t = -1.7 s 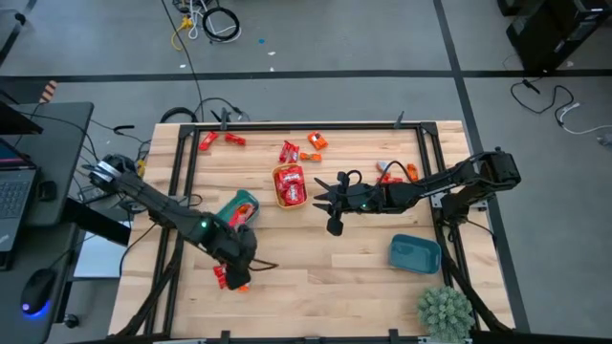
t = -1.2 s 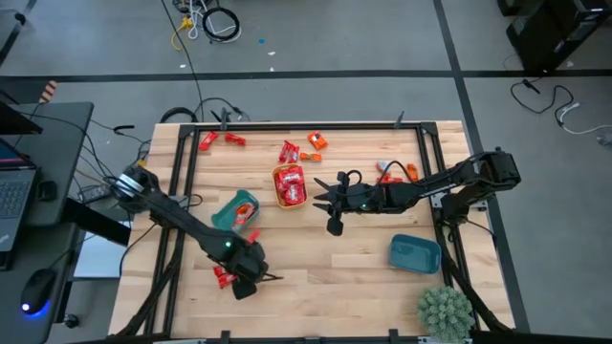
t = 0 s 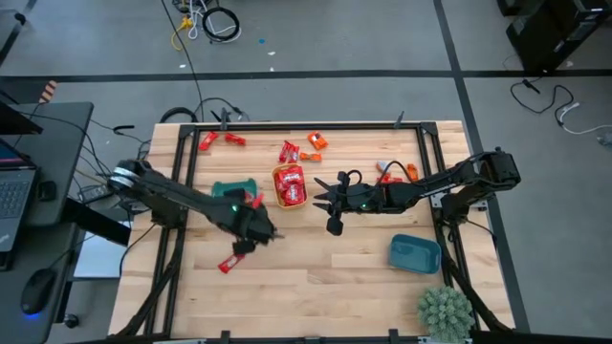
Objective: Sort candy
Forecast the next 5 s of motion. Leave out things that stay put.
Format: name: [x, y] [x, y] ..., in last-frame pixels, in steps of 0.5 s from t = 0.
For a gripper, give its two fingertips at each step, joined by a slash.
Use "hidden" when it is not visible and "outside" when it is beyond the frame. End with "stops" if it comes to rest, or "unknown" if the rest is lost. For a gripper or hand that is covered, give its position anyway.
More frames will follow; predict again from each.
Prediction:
red wrapped candy bar: hidden hidden hidden hidden [293, 218] [298, 211] [301, 208] [307, 214] [313, 221] stops
orange and white candy: hidden hidden hidden hidden hidden [305, 210] [306, 209] [304, 202] [298, 195] [279, 193] [249, 174]
robot's left gripper: [245, 220]/[245, 220] [241, 201]/[242, 202] [254, 223]/[255, 225] [262, 222]/[262, 224] [288, 215]/[288, 215] [301, 205]/[302, 205] [302, 204]/[302, 206] [296, 201]/[297, 207] [283, 194]/[283, 195] [258, 193]/[258, 193] [237, 184]/[237, 184]
robot's right gripper: [314, 204]/[315, 199] [314, 204]/[315, 199] [314, 204]/[315, 199] [314, 204]/[315, 199] [306, 215]/[307, 209] [306, 217]/[308, 206] [306, 211]/[306, 210] [306, 208]/[307, 208] [302, 195]/[302, 195] [280, 198]/[280, 197] [250, 178]/[251, 178]

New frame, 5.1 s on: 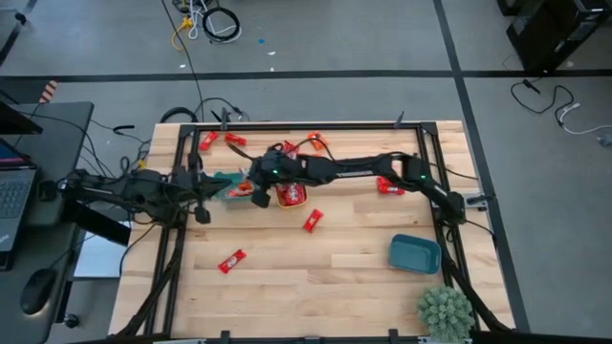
slim orange candy: hidden hidden hidden [310, 157] [310, 157] [310, 157] [309, 153] [310, 136] [304, 139] stops
robot's left gripper: [233, 182]/[233, 182] [230, 181]/[230, 181] [235, 184]/[235, 184] [239, 184]/[239, 184] [240, 182]/[240, 182] [239, 173]/[239, 173] [238, 169]/[238, 169] [240, 173]/[241, 173] [249, 178]/[249, 178] [253, 183]/[253, 183] [269, 179]/[269, 179]
robot's right gripper: [249, 177]/[249, 176] [248, 185]/[249, 182] [246, 189]/[249, 175] [299, 159]/[300, 147] [314, 157]/[316, 145] [315, 166]/[316, 157] [318, 161]/[318, 160] [317, 141]/[317, 141] [313, 143]/[313, 143] [304, 154]/[304, 154] [309, 144]/[309, 144]

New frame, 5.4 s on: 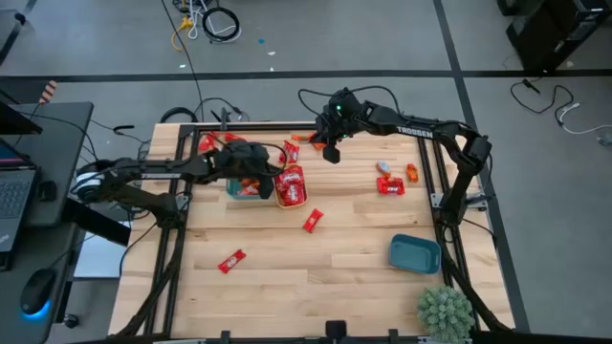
slim orange candy: [301, 138] [277, 154] [255, 169] [247, 177] stops
orange candy packet: [318, 140] hidden hidden [318, 140] [318, 140] [318, 140] [318, 140] [314, 142] [292, 153] [261, 169] [251, 178]
robot's left gripper: [284, 171]/[284, 171] [270, 138]/[270, 138] [257, 125]/[257, 125] [255, 123]/[255, 123] [254, 121]/[254, 121] [256, 124]/[256, 124] [256, 125]/[256, 125] [257, 129]/[257, 129] [256, 127]/[256, 127] [254, 121]/[254, 121] [254, 121]/[254, 121]
robot's right gripper: [310, 143]/[310, 143] [284, 165]/[284, 165] [263, 174]/[263, 174] [257, 186]/[257, 182] [273, 176]/[274, 165] [308, 141]/[313, 134] [315, 145]/[324, 135] [321, 149]/[324, 145] [300, 157]/[300, 157] [265, 170]/[265, 170] [261, 181]/[261, 180]

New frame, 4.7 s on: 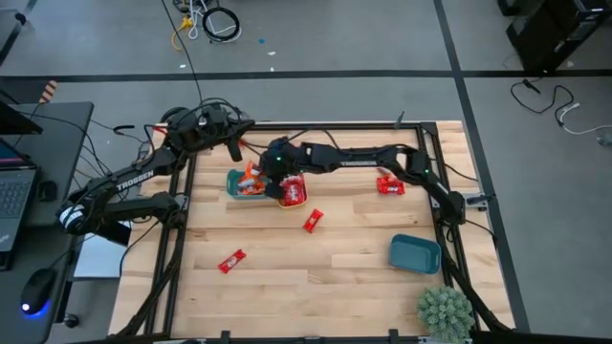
orange candy packet: [252, 172] [251, 183] stops
orange and white candy: [383, 168] hidden [383, 168] [383, 168] [383, 168] hidden hidden [298, 159] [276, 167] [256, 177] [258, 178]
robot's left gripper: [254, 121]/[254, 121] [254, 121]/[254, 121] [254, 121]/[254, 121] [251, 125]/[251, 125] [252, 126]/[252, 126] [253, 129]/[253, 129] [253, 129]/[253, 129] [248, 121]/[248, 121] [248, 119]/[248, 119] [250, 123]/[250, 123] [255, 138]/[255, 138]
robot's right gripper: [262, 173]/[262, 173] [260, 185]/[260, 180] [267, 185]/[267, 175] [328, 170]/[328, 170] [370, 164]/[373, 161] [378, 172]/[389, 165] [377, 173]/[379, 172] [322, 157]/[322, 156] [270, 178]/[270, 176] [262, 182]/[262, 180] [262, 183]/[264, 178]

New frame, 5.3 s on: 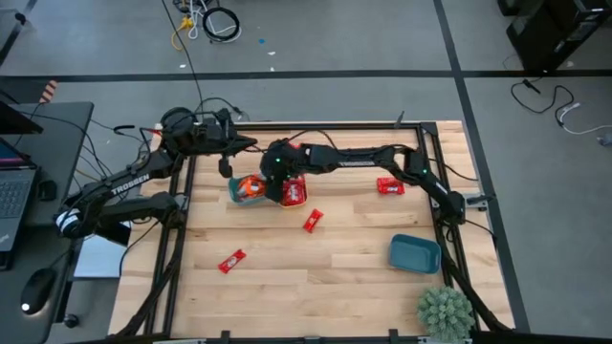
small orange candy: hidden hidden hidden [412, 175] hidden hidden [327, 150] [298, 164] [267, 177] [257, 181] [260, 182]
robot's left gripper: [257, 141]/[257, 141] [254, 156]/[254, 156] [255, 168]/[255, 168] [258, 175]/[258, 175] [260, 178]/[260, 178] [260, 178]/[260, 178] [258, 161]/[258, 161] [252, 149]/[252, 149] [249, 143]/[249, 143] stops
robot's right gripper: [262, 183]/[265, 172] [304, 173]/[305, 169] [368, 170]/[369, 169] [403, 172]/[412, 169] [402, 174]/[413, 172] [398, 168]/[399, 168] [348, 151]/[348, 150] [301, 164]/[301, 164] [267, 176]/[267, 176] [259, 183]/[260, 181] [265, 192]/[267, 182]

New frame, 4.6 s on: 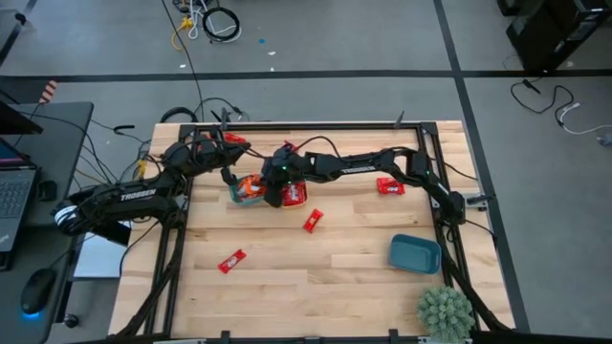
empty teal container: [415, 253] [415, 253] [415, 253] [415, 253] [396, 241] [373, 227] [355, 215] stops
robot's right gripper: [260, 184]/[261, 181] [274, 194]/[275, 184] [354, 193]/[354, 191] [406, 241]/[406, 241] [377, 242]/[377, 242] [342, 194]/[342, 194] [365, 176]/[368, 169] [384, 192]/[390, 179] [382, 187]/[383, 184] [373, 176]/[373, 176] [381, 187]/[384, 181]

